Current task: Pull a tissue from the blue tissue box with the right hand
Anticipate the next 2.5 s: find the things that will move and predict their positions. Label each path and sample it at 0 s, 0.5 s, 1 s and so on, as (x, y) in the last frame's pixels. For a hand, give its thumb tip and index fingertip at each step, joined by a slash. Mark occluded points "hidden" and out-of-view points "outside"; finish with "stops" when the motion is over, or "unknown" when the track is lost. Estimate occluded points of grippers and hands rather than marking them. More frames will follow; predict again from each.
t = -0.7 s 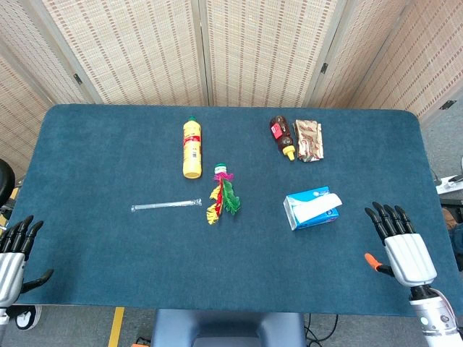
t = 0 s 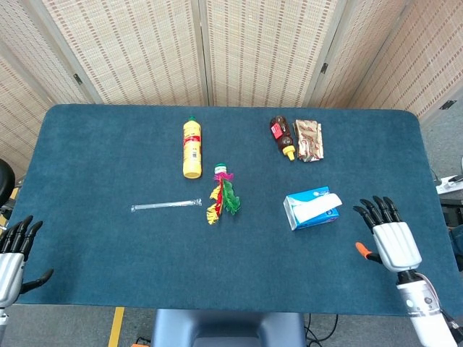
white tissue: (317, 207) (317, 207) (315, 209) (310, 210) (321, 245) (335, 254)
right robot hand: (357, 244)/(354, 207) (336, 218)/(333, 196) (328, 215)/(324, 200) (323, 213)/(319, 198) (340, 241)/(336, 225) (359, 250)/(356, 223)

